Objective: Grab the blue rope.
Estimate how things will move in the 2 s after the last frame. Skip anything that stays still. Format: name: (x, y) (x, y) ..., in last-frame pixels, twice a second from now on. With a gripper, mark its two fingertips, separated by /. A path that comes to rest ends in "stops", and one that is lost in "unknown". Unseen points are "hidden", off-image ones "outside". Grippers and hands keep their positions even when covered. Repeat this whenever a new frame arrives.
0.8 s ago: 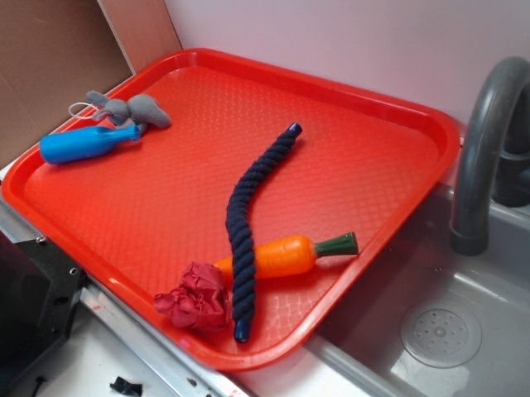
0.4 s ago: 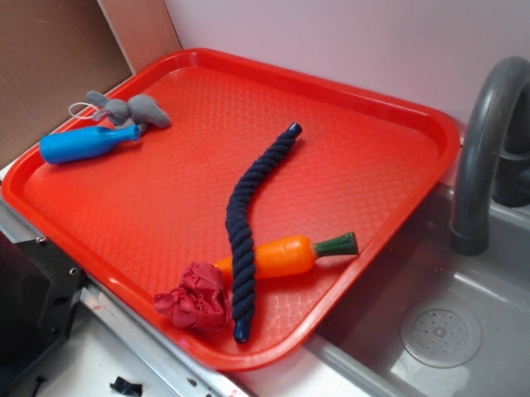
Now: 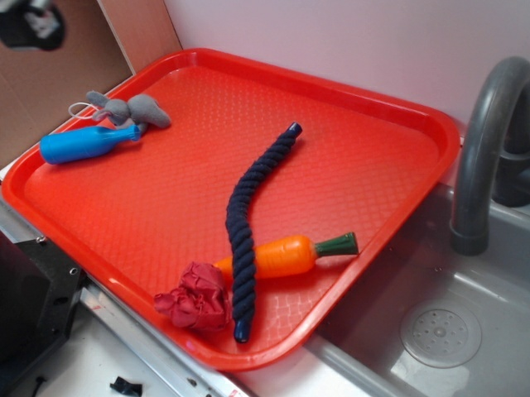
robot's right gripper: outside/(42, 34) (95, 110)/(168, 98) (186, 181)/(258, 176) (220, 233)/(286, 235) (238, 240)/(273, 242)

